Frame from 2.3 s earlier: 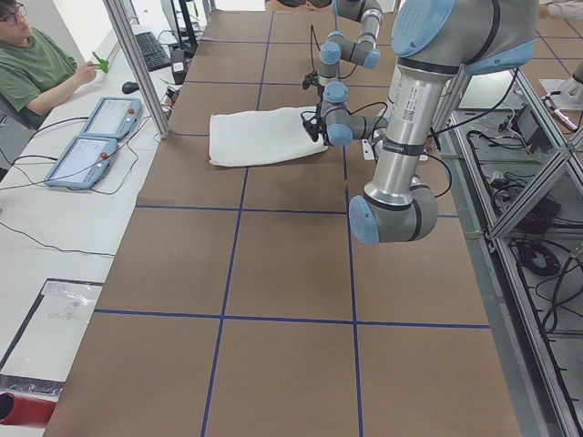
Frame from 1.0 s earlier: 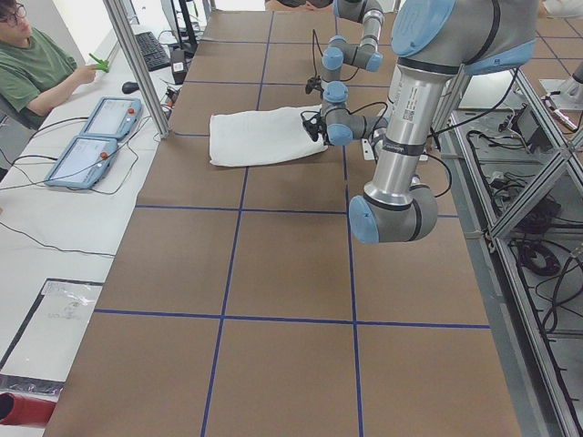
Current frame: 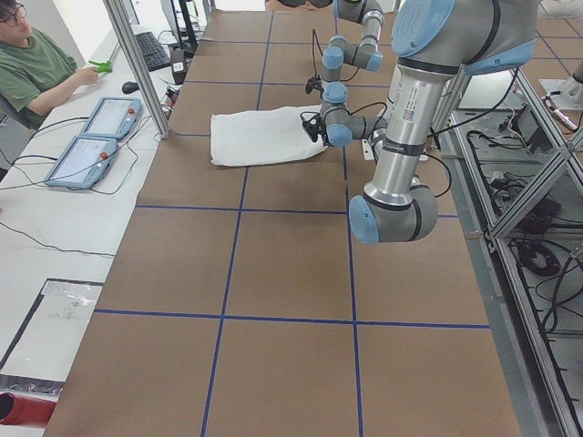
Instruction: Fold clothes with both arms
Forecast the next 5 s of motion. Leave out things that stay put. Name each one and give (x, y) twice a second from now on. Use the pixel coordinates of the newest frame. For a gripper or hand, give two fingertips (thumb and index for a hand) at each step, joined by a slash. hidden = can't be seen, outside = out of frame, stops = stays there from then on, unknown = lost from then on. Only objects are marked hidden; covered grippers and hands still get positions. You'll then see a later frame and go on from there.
white cloth: (268, 137) (268, 137) (269, 137) (277, 137) (292, 137) (289, 139) (284, 140) (278, 141) (276, 141) stops
person's hand: (95, 67)/(99, 71) (99, 70)/(105, 76) (102, 73)/(109, 81) (103, 74)/(111, 81) (87, 61)/(94, 69) (75, 54)/(83, 57) (64, 47)/(72, 46) (52, 41)/(61, 34) stops
robot's left gripper: (325, 145)/(324, 144) (325, 144)/(324, 143) (325, 140)/(324, 139) (333, 129)/(332, 128) (349, 115)/(348, 115) (324, 115)/(324, 114) (282, 126)/(281, 125) (266, 138)/(265, 137) (260, 142)/(257, 137) (253, 151)/(245, 132) (246, 153)/(239, 133)
robot's right gripper: (325, 123)/(328, 117) (325, 120)/(325, 119) (324, 115)/(325, 114) (334, 105)/(335, 105) (345, 92)/(345, 91) (311, 92)/(312, 92) (276, 100)/(276, 99) (262, 111)/(263, 111) (260, 114)/(263, 111) (257, 114)/(266, 107) (267, 127)/(275, 117)

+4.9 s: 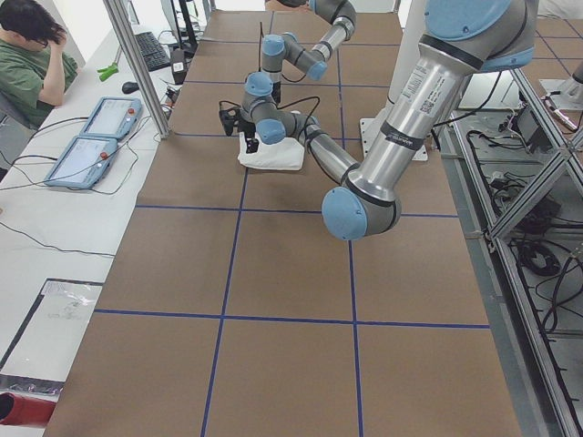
robot's left gripper: (247, 153)/(240, 133) (245, 156)/(238, 136) (246, 154)/(239, 135) (248, 154)/(241, 134) (227, 172)/(228, 151) (187, 218)/(201, 198) (181, 275)/(202, 251) (194, 310)/(213, 283) (214, 324)/(229, 295) (227, 309)/(240, 280) (233, 310)/(245, 280)
robot's right gripper: (266, 125)/(275, 116) (263, 129)/(268, 118) (246, 117)/(249, 104) (234, 99)/(237, 86) (232, 73)/(233, 61) (245, 35)/(241, 24) (266, 15)/(262, 6) (272, 15)/(269, 6) (274, 14)/(274, 9) (280, 10)/(281, 4) (286, 4)/outside

